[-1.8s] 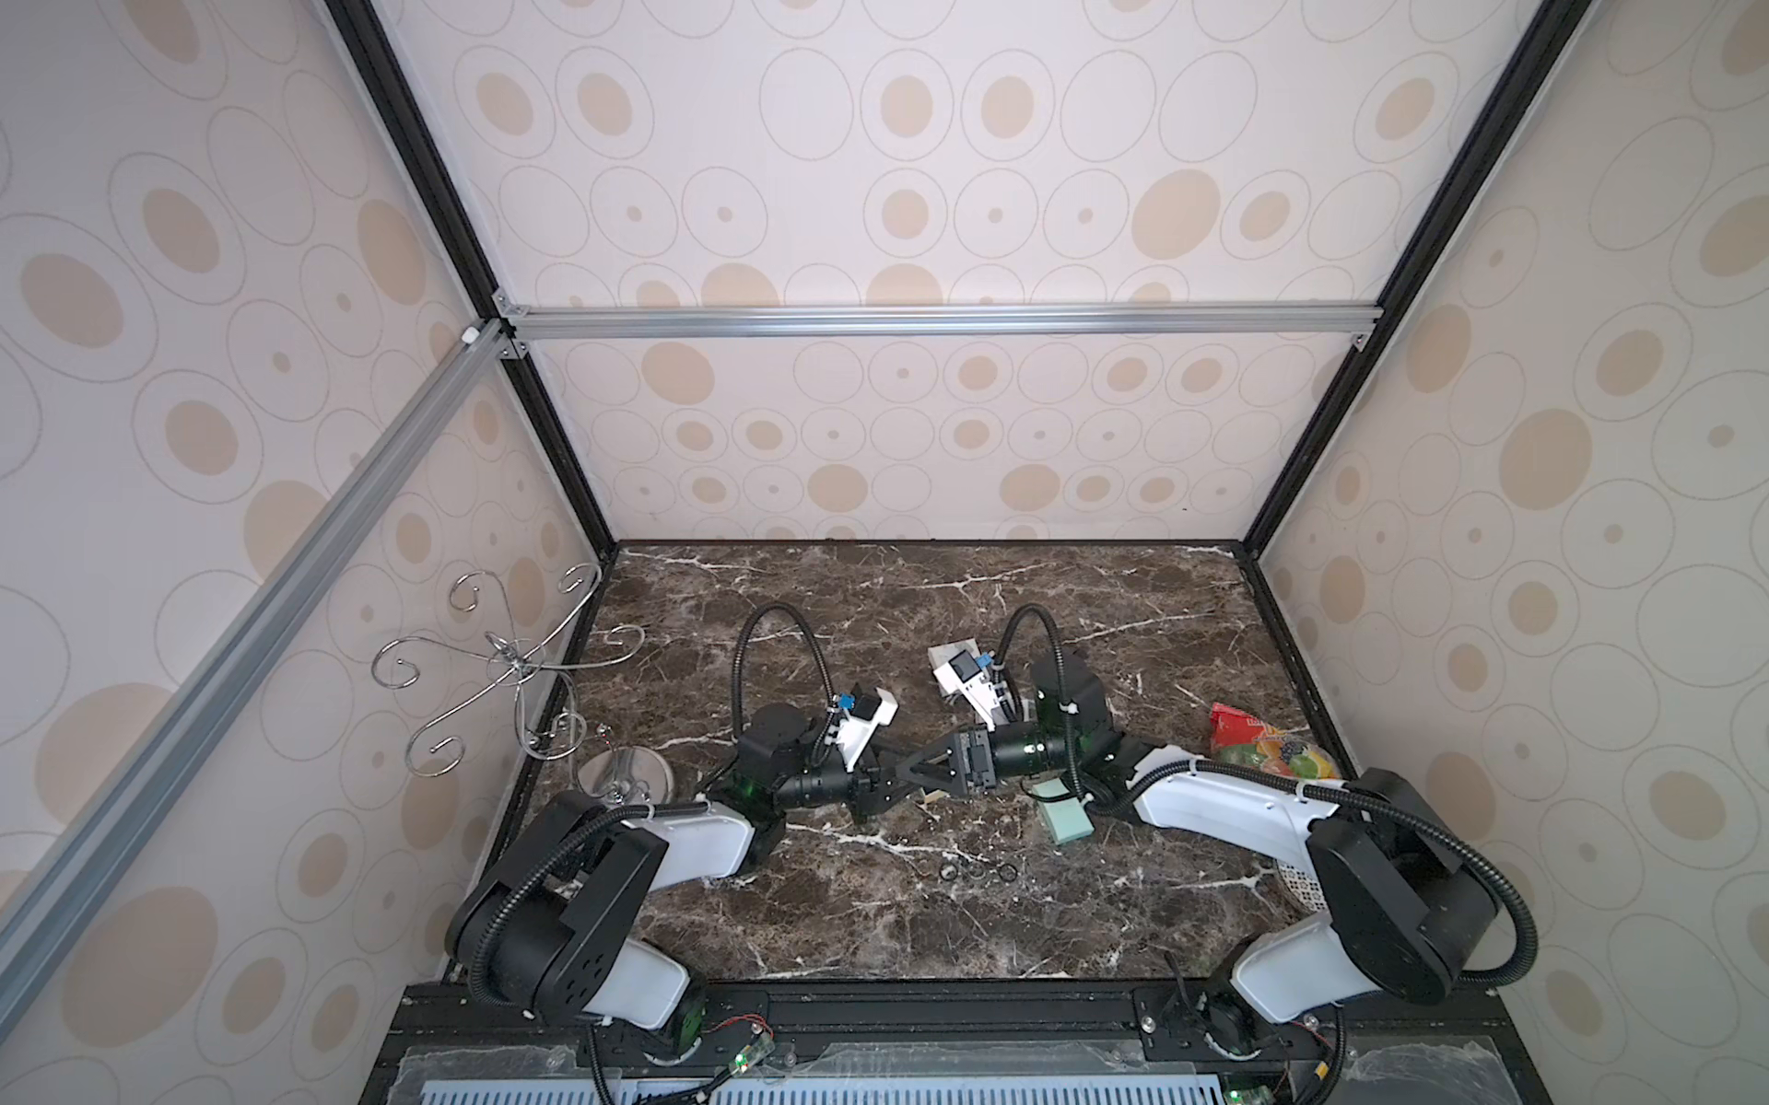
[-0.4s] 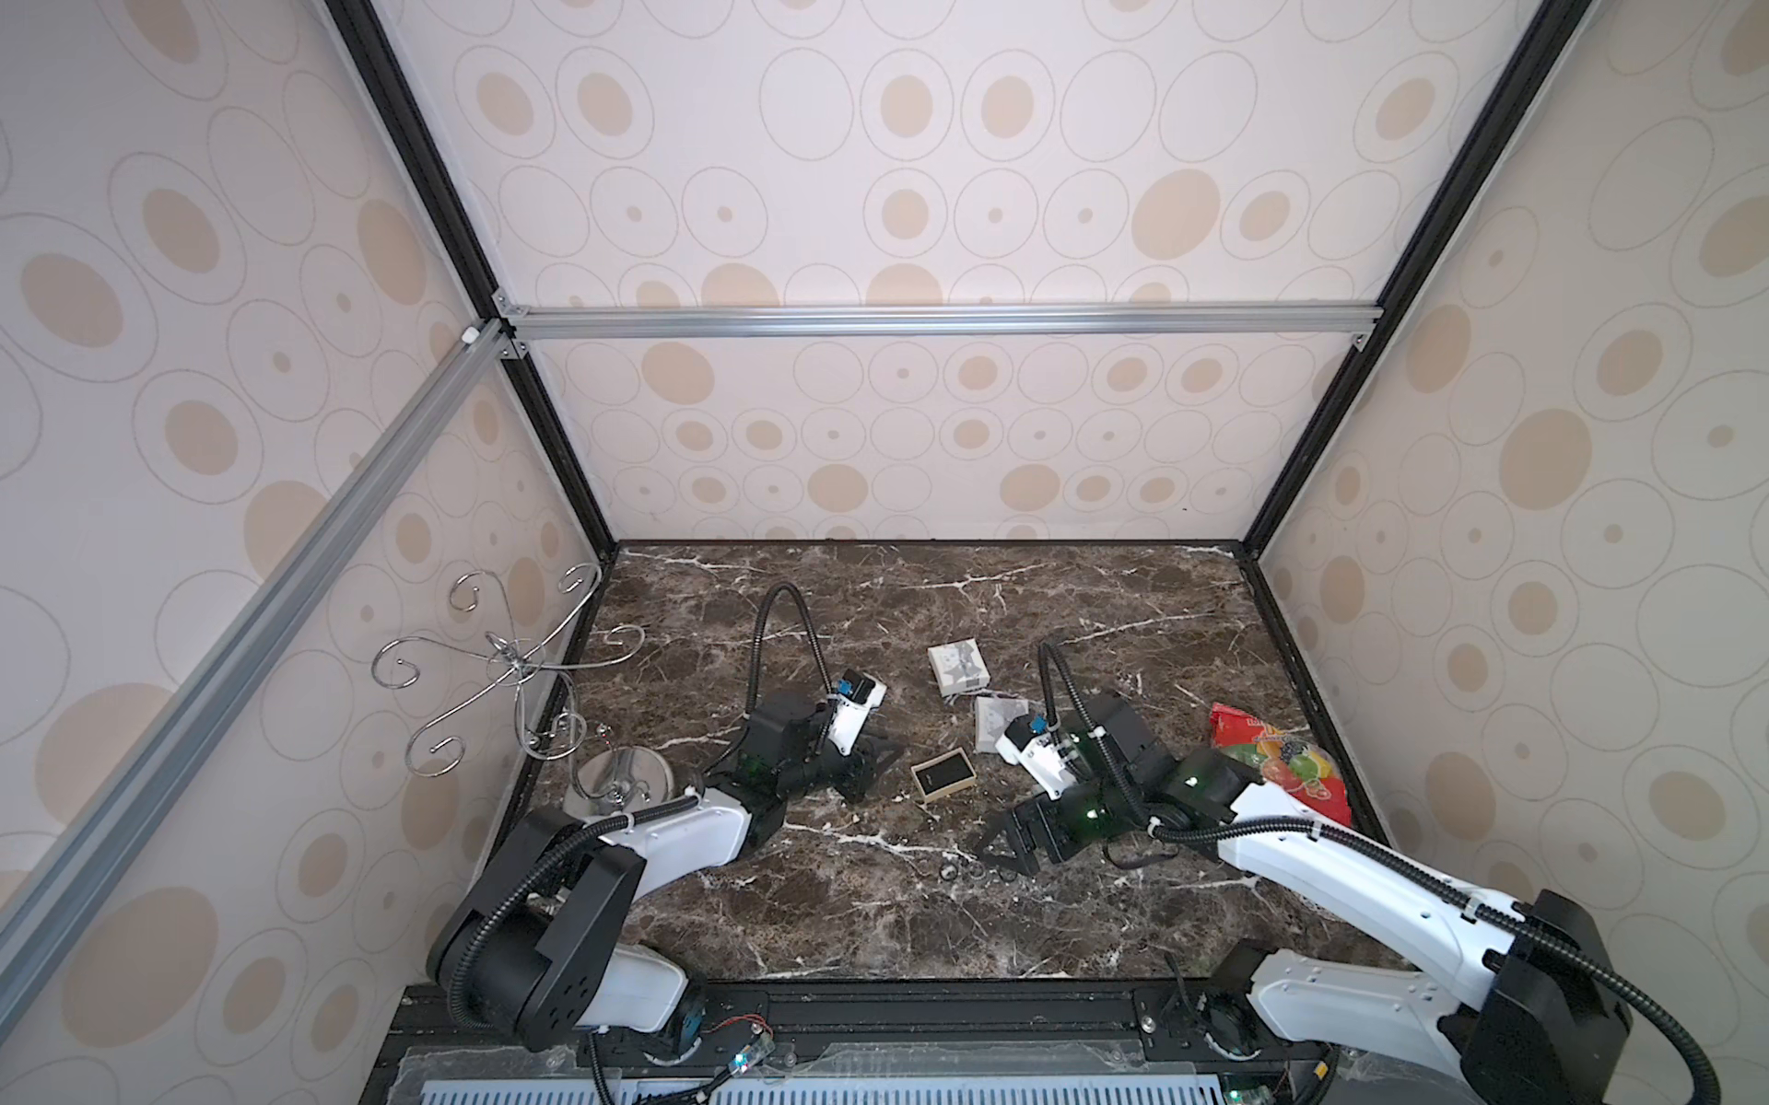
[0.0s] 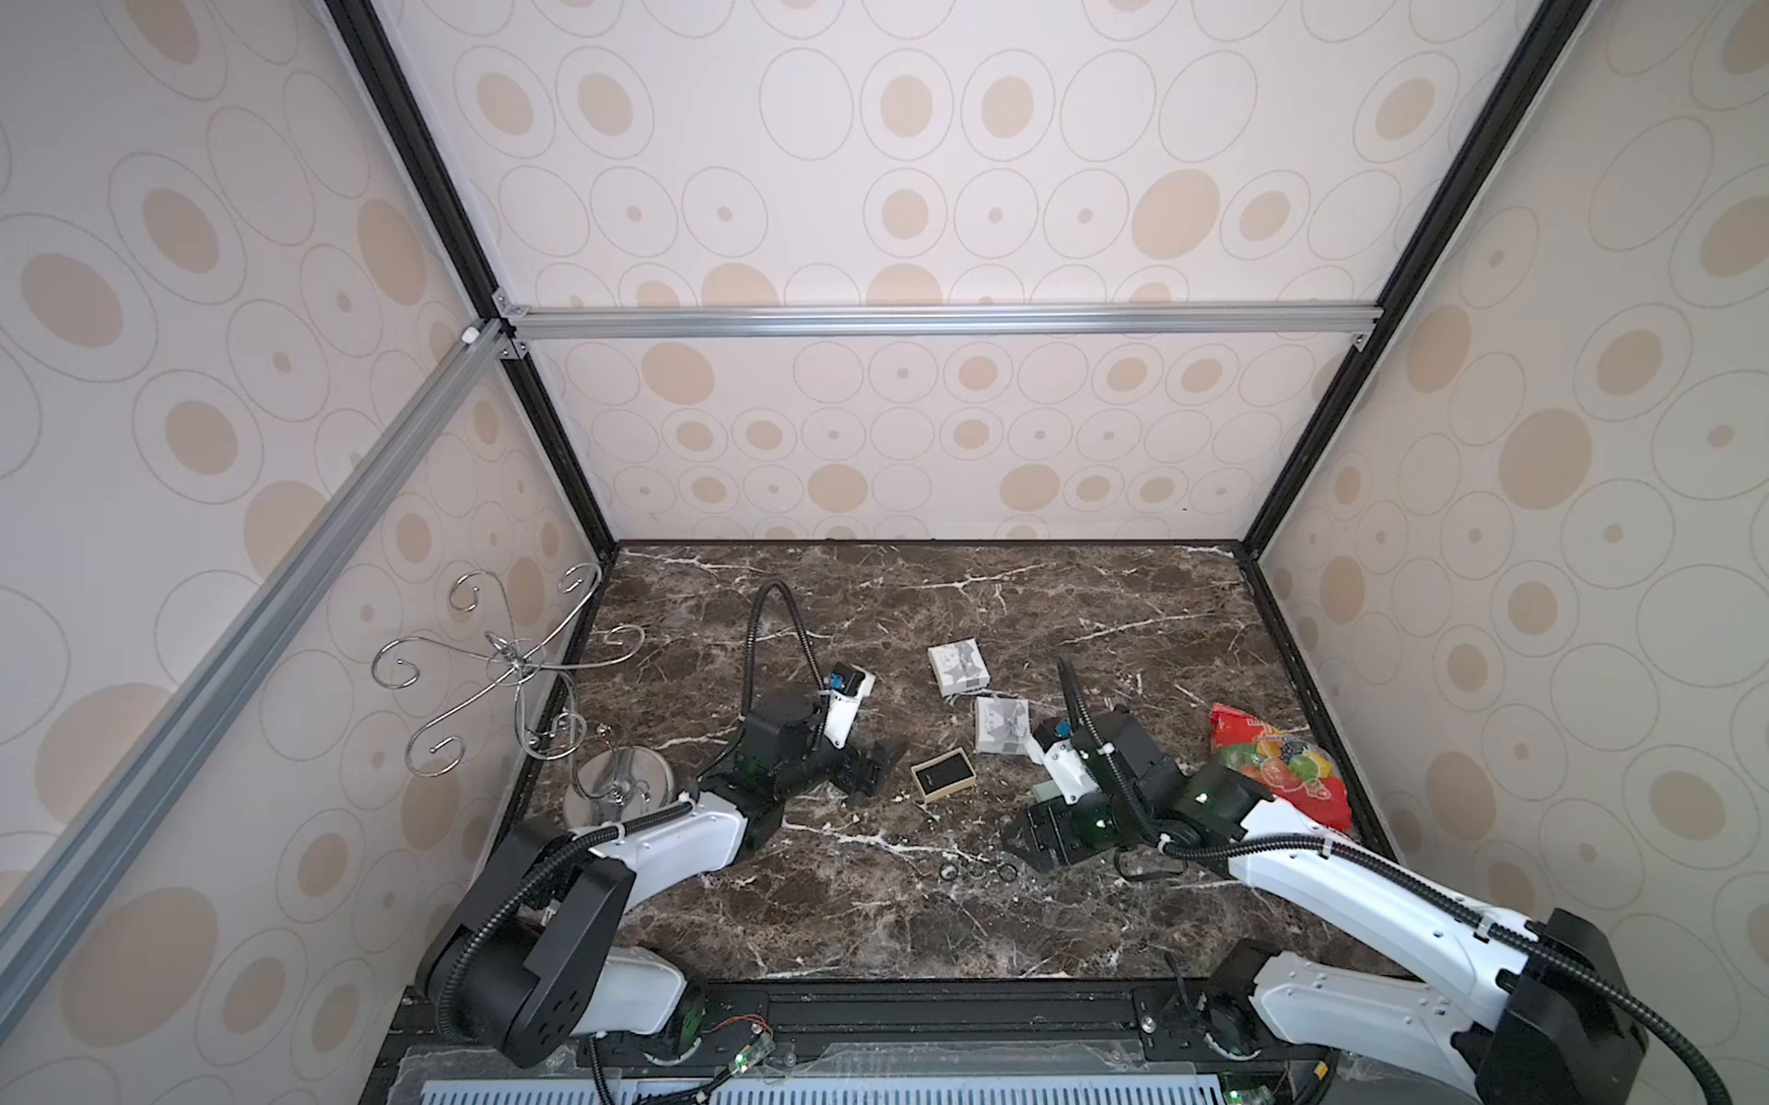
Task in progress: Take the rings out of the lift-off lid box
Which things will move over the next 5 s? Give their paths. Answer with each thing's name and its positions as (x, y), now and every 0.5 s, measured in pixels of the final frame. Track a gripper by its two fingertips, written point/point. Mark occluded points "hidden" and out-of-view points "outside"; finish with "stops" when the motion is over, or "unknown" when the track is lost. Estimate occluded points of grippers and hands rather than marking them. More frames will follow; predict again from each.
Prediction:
robot's left gripper: (860, 715)/(906, 742) (758, 642)/(833, 656) (691, 706)/(768, 702) (764, 654)/(833, 673) (852, 707)/(909, 739) (850, 746)/(907, 767) (855, 750)/(911, 771) stops
robot's right gripper: (1005, 838)/(1051, 821) (1151, 675)/(1225, 684) (1126, 700)/(1194, 701) (1117, 661)/(1187, 659) (983, 749)/(1012, 735) (928, 772)/(948, 762) (925, 777)/(936, 771) stops

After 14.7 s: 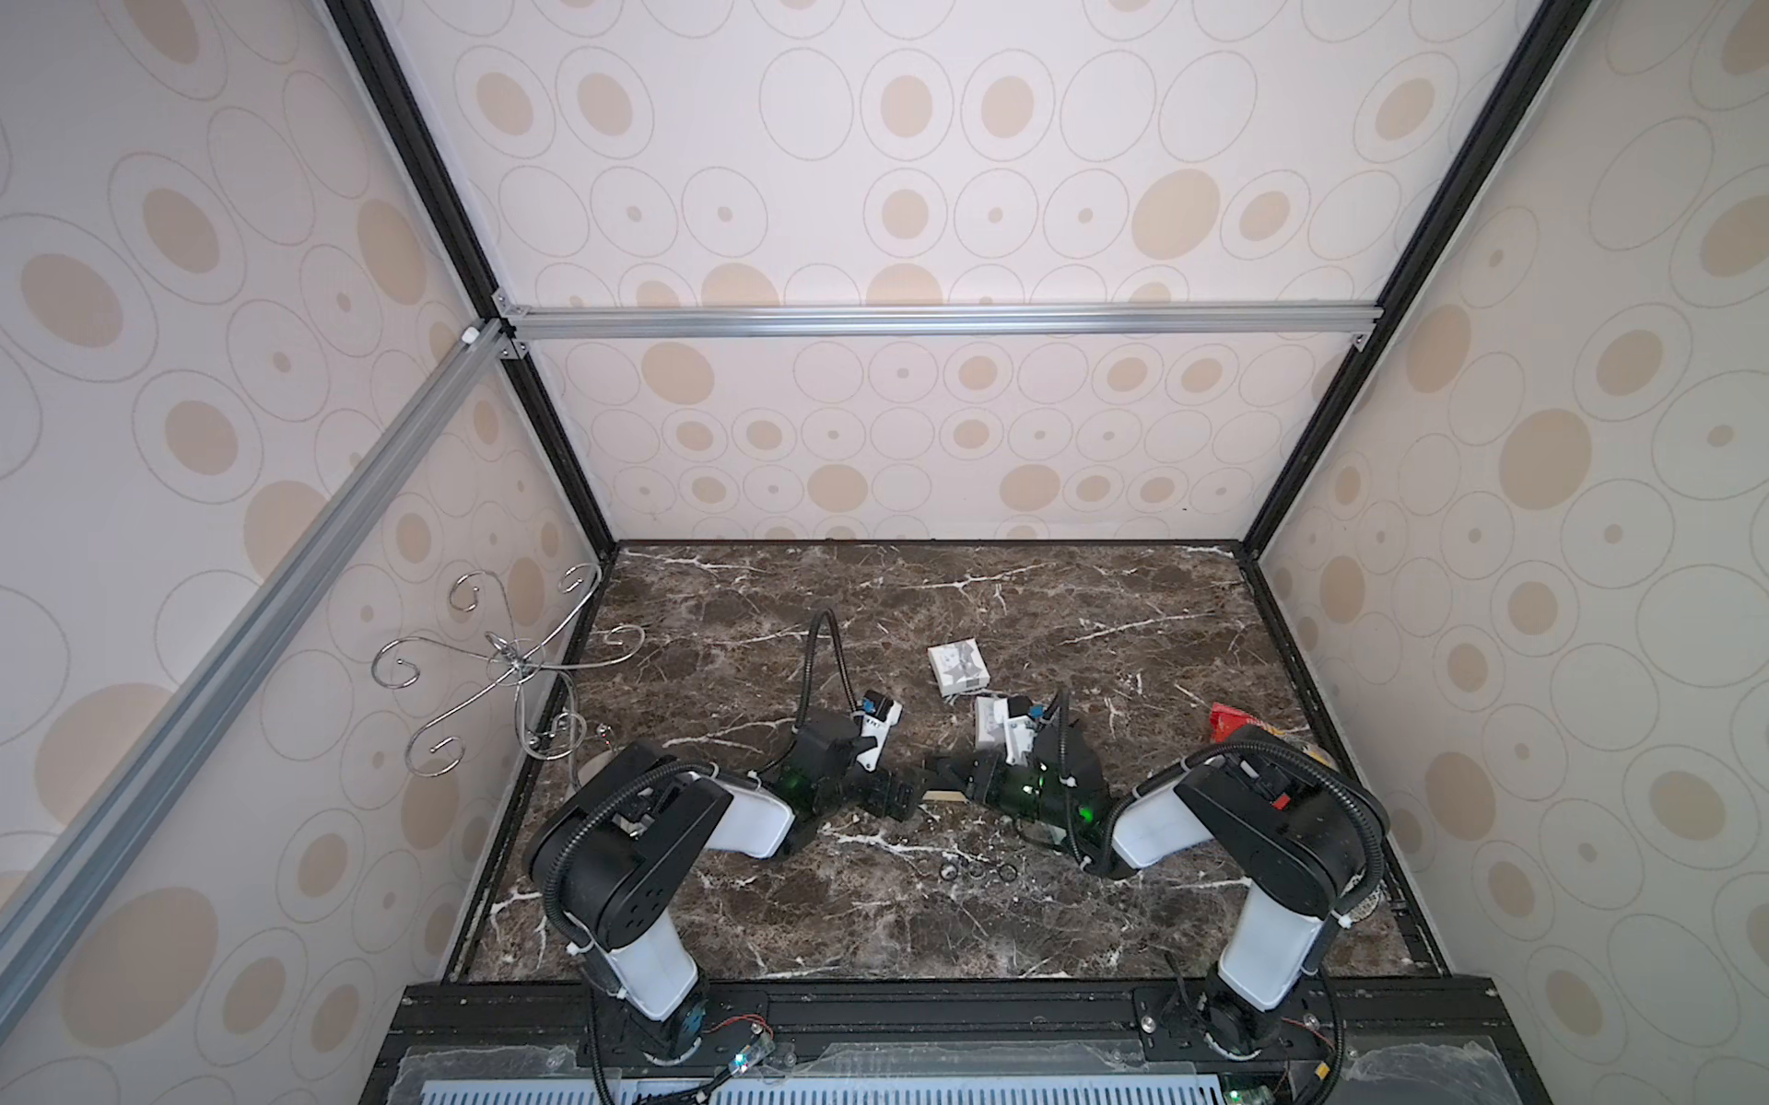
robot's left gripper: (880, 754)/(931, 775) (877, 753)/(928, 773) (876, 751)/(926, 772) (875, 751)/(925, 771) (873, 750)/(924, 770) (856, 694)/(912, 716) (808, 669)/(870, 685) (797, 678)/(860, 692) (802, 682)/(864, 697) (805, 684)/(866, 700) (813, 693)/(873, 711)
robot's right gripper: (942, 766)/(942, 766) (940, 767)/(940, 767) (940, 770)/(940, 770) (942, 773)/(942, 773) (939, 773)/(939, 773) (925, 767)/(925, 767) (870, 789)/(870, 789) (875, 844)/(875, 844) (896, 857)/(896, 857) (903, 857)/(911, 856) (901, 818)/(945, 808)

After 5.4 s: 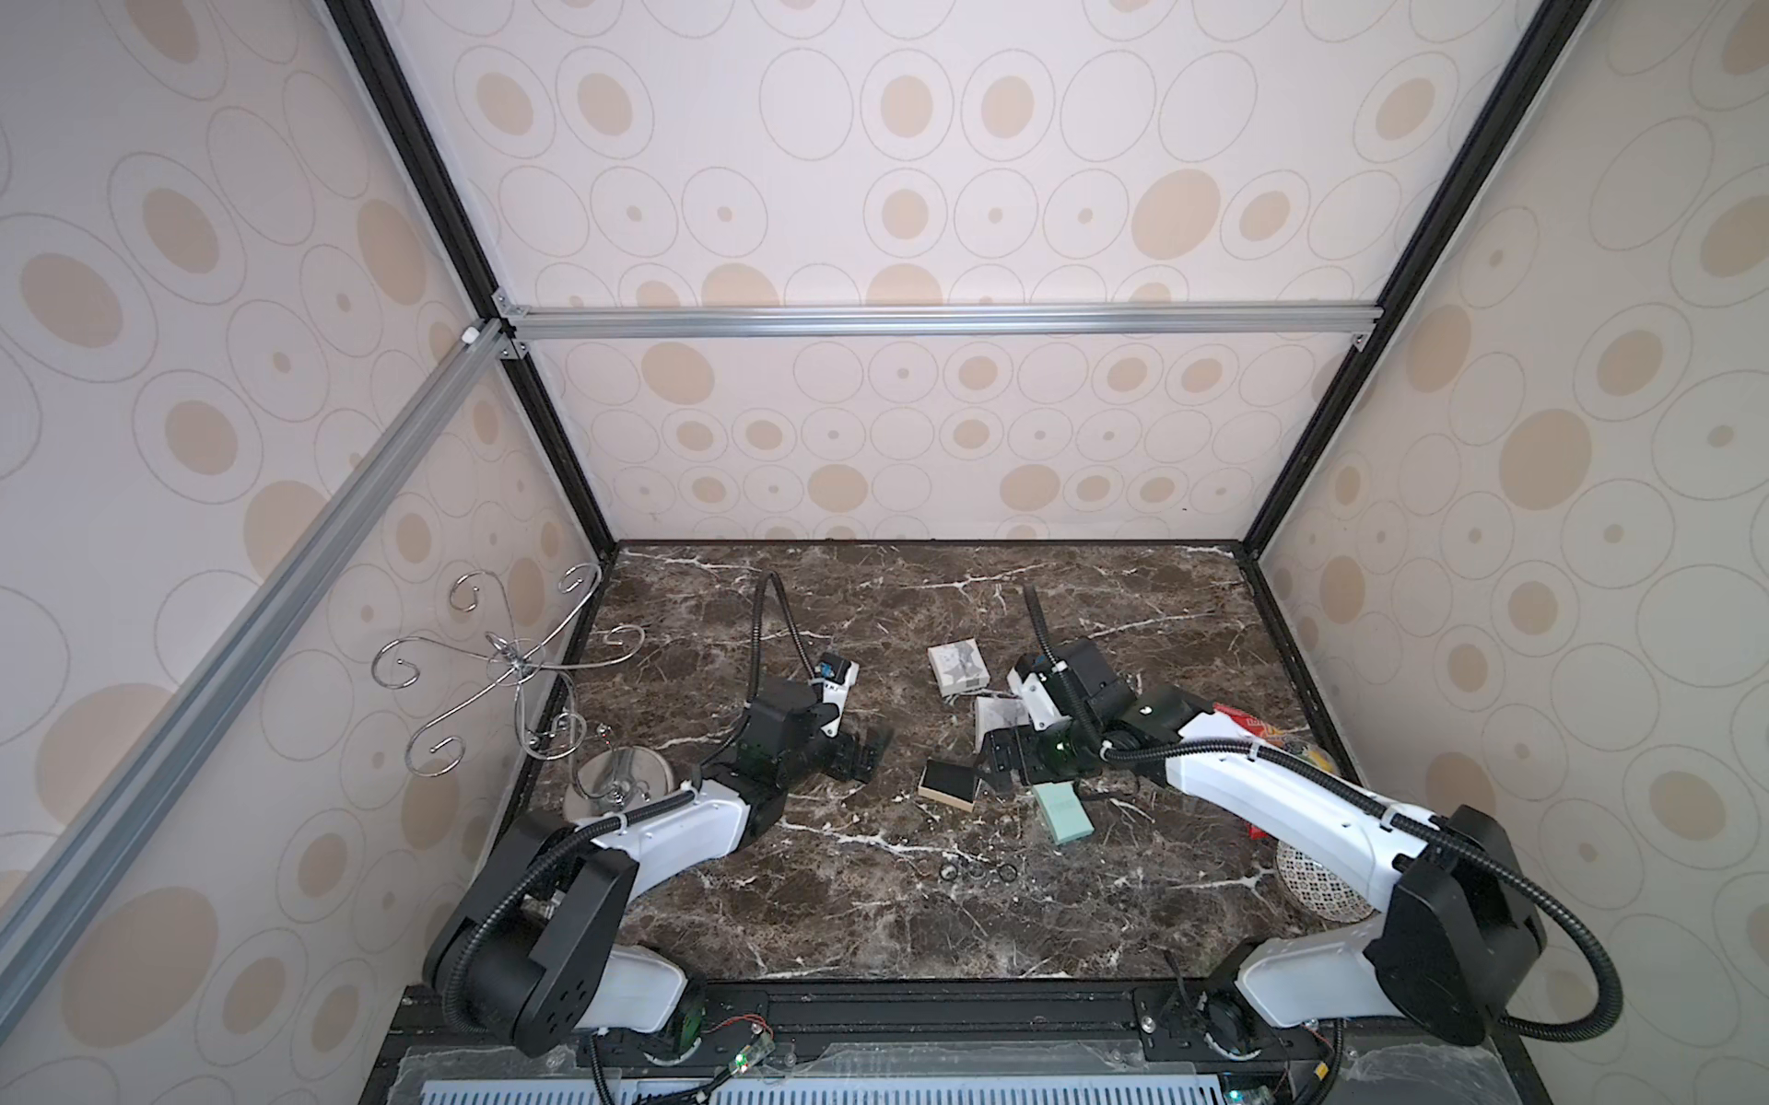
robot's left gripper: (835, 710)/(891, 731) (869, 722)/(922, 747) (878, 728)/(929, 753) (882, 726)/(933, 751) (888, 726)/(938, 751) (888, 739)/(938, 763) (889, 745)/(938, 768) (891, 741)/(940, 764) (889, 734)/(940, 756) (888, 730)/(939, 751) (882, 718)/(935, 739)

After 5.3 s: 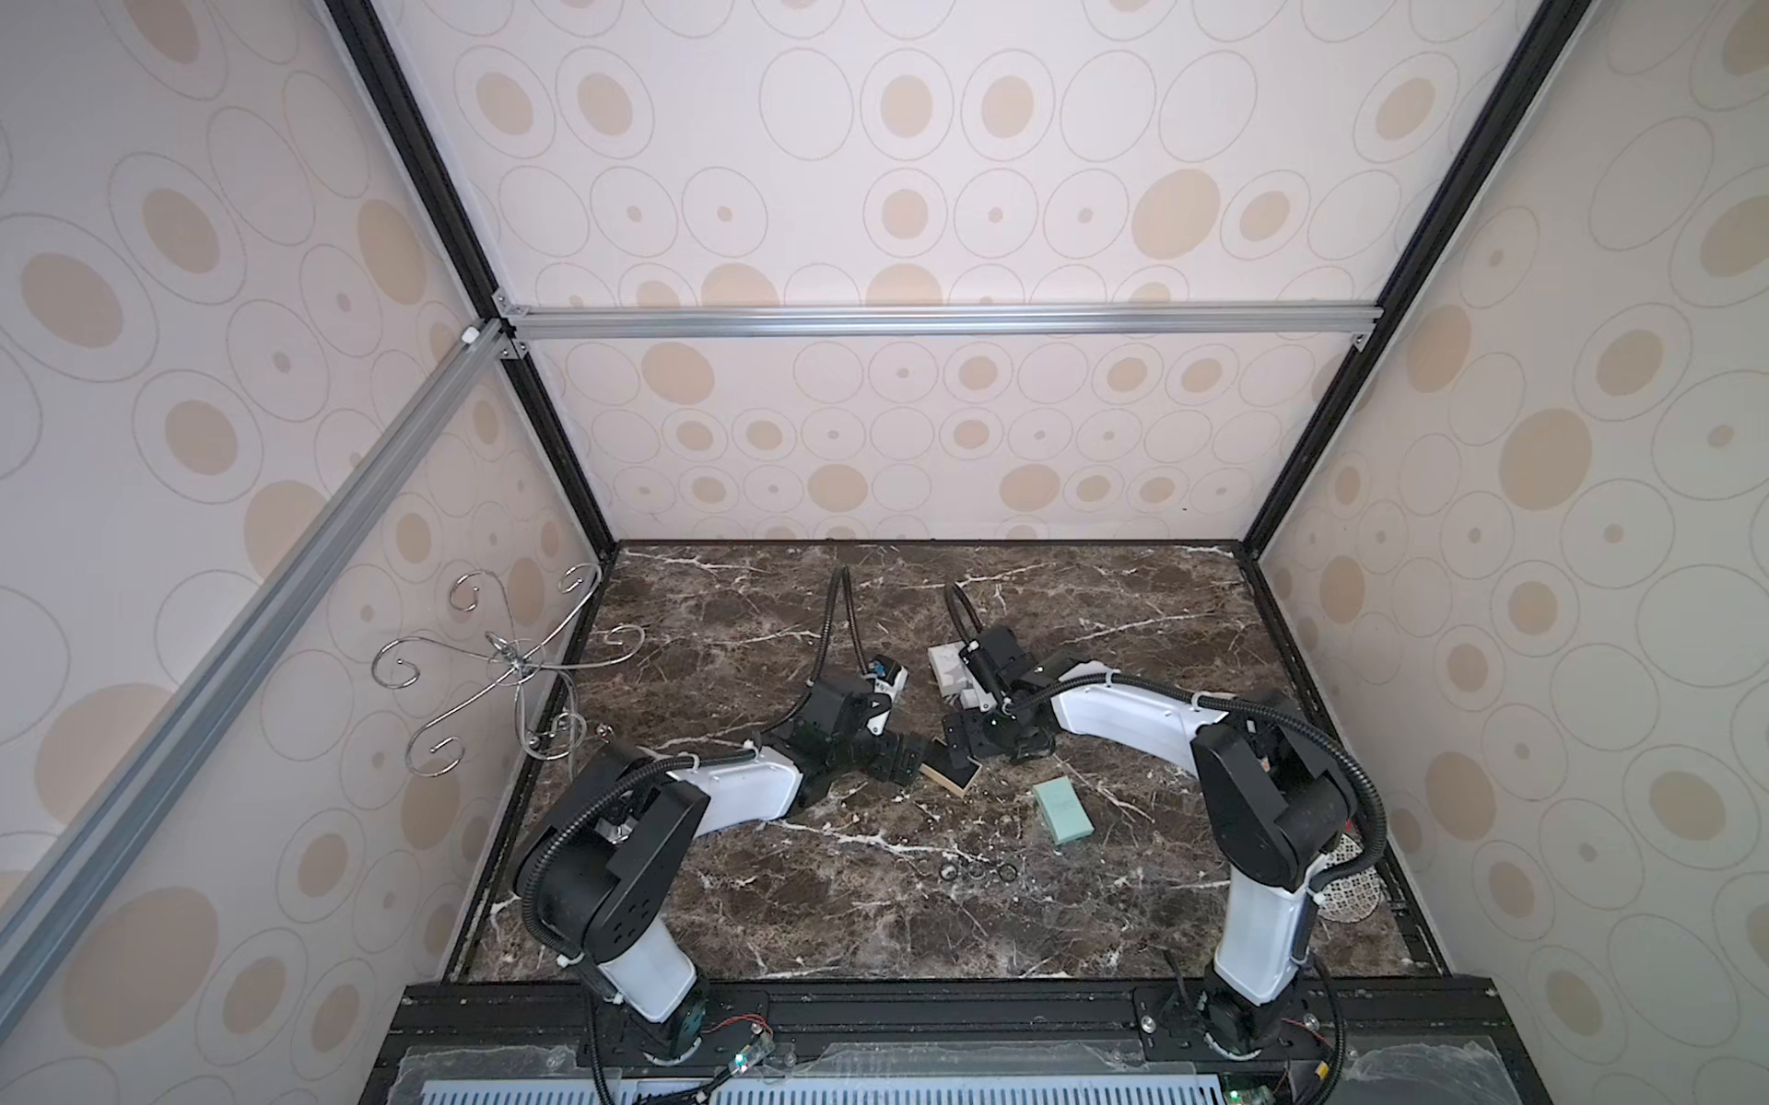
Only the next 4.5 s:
mint green box lid: (1061, 809) (1061, 809) (1061, 809) (1061, 809) (1061, 807) (1048, 787) (981, 764) (954, 755) stops
robot's right gripper: (952, 752)/(1010, 740) (950, 758)/(1008, 745) (996, 765)/(1058, 746) (1042, 818)/(1094, 803) (1043, 810)/(1079, 801) (1035, 790)/(1061, 779) (963, 761)/(978, 742) (941, 764)/(952, 743) stops

